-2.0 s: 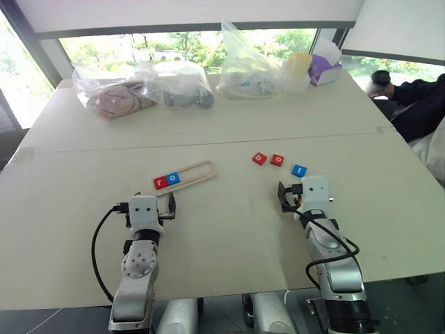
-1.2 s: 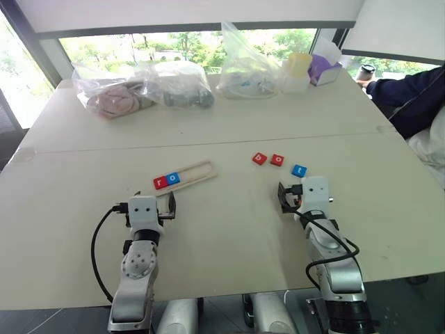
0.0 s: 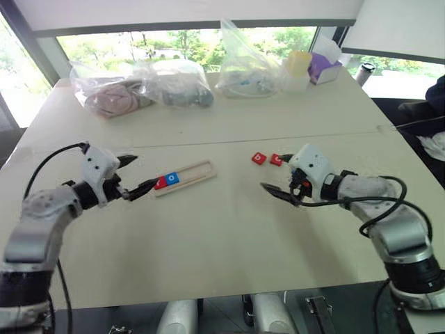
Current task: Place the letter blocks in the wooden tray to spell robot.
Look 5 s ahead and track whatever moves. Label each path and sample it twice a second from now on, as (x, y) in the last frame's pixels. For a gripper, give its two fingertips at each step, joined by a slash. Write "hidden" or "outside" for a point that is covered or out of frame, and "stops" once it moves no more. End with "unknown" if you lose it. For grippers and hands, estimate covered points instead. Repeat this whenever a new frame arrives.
wooden tray: (183, 178) (183, 178) (184, 177) (184, 178) (185, 180) (210, 202) (224, 220) (225, 227) (225, 227) (221, 227) (217, 227)
red letter r block: (159, 182) (159, 182) (160, 182) (159, 183) (165, 183) (188, 200) (200, 217) (202, 225) (202, 226) (199, 226) (195, 227)
blue letter o block: (172, 178) (171, 178) (172, 178) (172, 179) (181, 179) (204, 199) (217, 217) (219, 223) (219, 223) (215, 223) (212, 223)
tumbler with black lid: (363, 75) (363, 75) (364, 75) (362, 76) (362, 76) (366, 77) (364, 76) (365, 77) (364, 76) (358, 74) (351, 72)
left gripper: (138, 157)/(160, 179) (153, 165)/(163, 188) (163, 173)/(169, 196) (163, 173)/(169, 197) (163, 175)/(168, 196) (187, 190)/(187, 214) (200, 207)/(199, 234) (200, 214)/(202, 243) (200, 214)/(203, 244) (187, 217)/(190, 249) (168, 214)/(174, 245)
right gripper: (261, 183)/(278, 157) (254, 195)/(265, 164) (250, 202)/(261, 169) (250, 200)/(261, 167) (250, 199)/(261, 166) (250, 196)/(263, 163) (248, 200)/(261, 168) (247, 202)/(260, 169) (245, 200)/(257, 167) (242, 192)/(256, 162) (236, 167)/(255, 148)

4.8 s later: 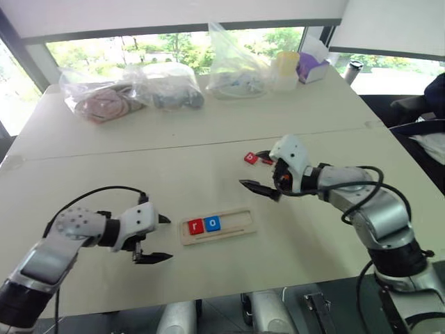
red letter b block: (251, 158) (249, 157) (246, 157) (245, 157) hidden hidden (302, 169) (299, 182) (297, 198) (295, 204) (295, 204)
tumbler with black lid: (352, 73) (350, 70) (346, 69) (344, 68) (343, 68) (346, 68) (343, 66) (346, 67) (349, 67) (350, 68) (351, 70)
left gripper: (171, 222)/(173, 256) (163, 202)/(175, 230) (164, 203)/(176, 230) (162, 205)/(174, 232) (161, 203)/(174, 230) (161, 205)/(176, 231) (169, 199)/(179, 228) (171, 194)/(181, 224) (173, 191)/(182, 221) stops
right gripper: (239, 181)/(255, 154) (232, 145)/(256, 137) (229, 148)/(254, 141) (230, 150)/(255, 145) (235, 156)/(251, 150) (238, 157)/(251, 150) (285, 170)/(295, 159) (292, 184)/(299, 165) (288, 198)/(290, 169) (282, 195)/(286, 165) (288, 208)/(288, 178)

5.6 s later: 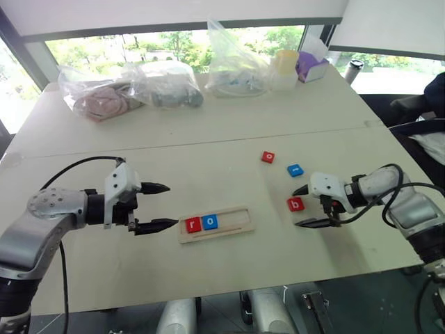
red letter b block: (296, 204) (294, 203) (259, 207) (234, 213) (228, 215) (226, 217) stops
left gripper: (170, 189)/(179, 221) (170, 189)/(179, 221) (176, 192)/(184, 226) (176, 201)/(182, 236) (175, 201)/(181, 237) (175, 199)/(182, 235) (176, 197)/(183, 232) (177, 195)/(185, 231) (177, 194)/(185, 229) stops
right gripper: (294, 224)/(292, 194) (292, 211)/(292, 194) (258, 215)/(256, 199) (234, 221)/(231, 205) (228, 224)/(225, 208) (228, 225)/(223, 208) (227, 231)/(220, 203) (228, 206)/(228, 176) (228, 205)/(229, 175) (234, 191)/(240, 165) (244, 161)/(260, 144)

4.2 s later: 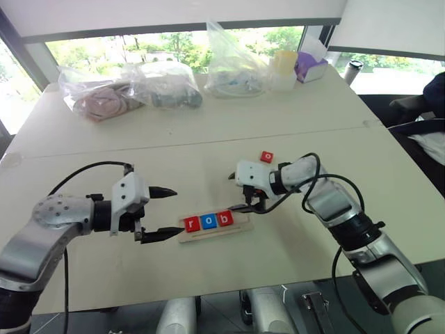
red letter o block: (266, 157) (266, 156) (266, 156) (262, 156) (258, 156) hidden hidden (293, 207) stops
tumbler with black lid: (352, 72) (351, 72) (351, 71) (347, 70) (343, 69) (344, 69) (345, 69) (346, 69) (352, 69) stops
left gripper: (177, 193)/(185, 229) (179, 193)/(186, 229) (181, 193)/(188, 228) (181, 188)/(189, 222) (180, 182)/(191, 216) (181, 179)/(193, 212) (183, 181)/(194, 213) (184, 183)/(196, 215) (186, 185)/(197, 218) (186, 188)/(196, 221) (186, 190)/(195, 223)
right gripper: (227, 208)/(228, 178) (238, 179)/(248, 157) (248, 150)/(268, 135) (248, 152)/(266, 140) (249, 156)/(264, 146) (256, 168)/(269, 158) (263, 185)/(275, 166) (270, 203)/(282, 175) (278, 217)/(285, 188) (291, 222)/(292, 193) (295, 224)/(290, 197)

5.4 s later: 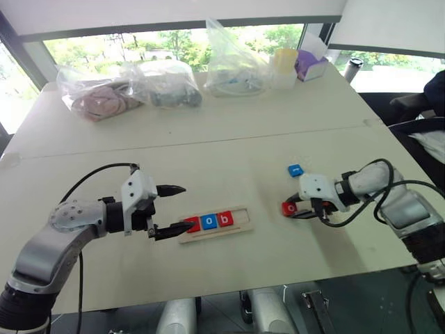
red letter b block: (225, 219) (227, 219) (227, 219) (227, 219) (227, 219) (227, 219) (225, 219) (225, 219) (224, 219) (218, 219) (215, 220)
red letter o block: (289, 208) (252, 207) (245, 212) (243, 214) (243, 215) (243, 216) (241, 215) (241, 215) (238, 216) (232, 217) (229, 218)
right gripper: (289, 216)/(286, 200) (251, 216)/(248, 200) (244, 221)/(240, 204) (243, 223)/(239, 206) (246, 220)/(240, 198) (252, 209)/(247, 177) (253, 210)/(250, 180) (249, 213)/(245, 182) (245, 215)/(242, 184) (239, 217)/(236, 186) (238, 210)/(237, 180)

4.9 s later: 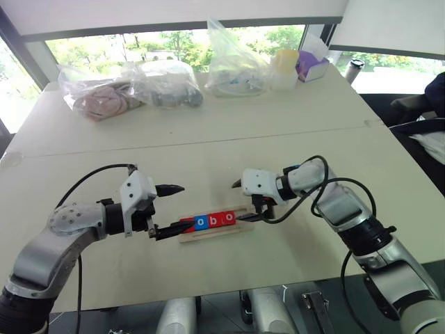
blue letter t block: (296, 170) hidden (296, 171) (293, 170) (291, 170) (290, 172) (260, 203) (245, 210) (241, 212) stops
left gripper: (185, 189)/(196, 221) (184, 188)/(195, 221) (188, 183)/(200, 216) (191, 186)/(200, 221) (191, 186)/(200, 221) (191, 186)/(200, 221) (193, 183)/(204, 216) (191, 188)/(201, 222) stops
right gripper: (236, 218)/(232, 187) (250, 180)/(257, 151) (276, 153)/(283, 130) (282, 172)/(296, 150) (281, 173)/(290, 150) (285, 178)/(286, 164) (261, 212)/(257, 196) (247, 218)/(242, 202) (243, 220)/(238, 205) (241, 222)/(235, 204) (241, 228)/(232, 201)

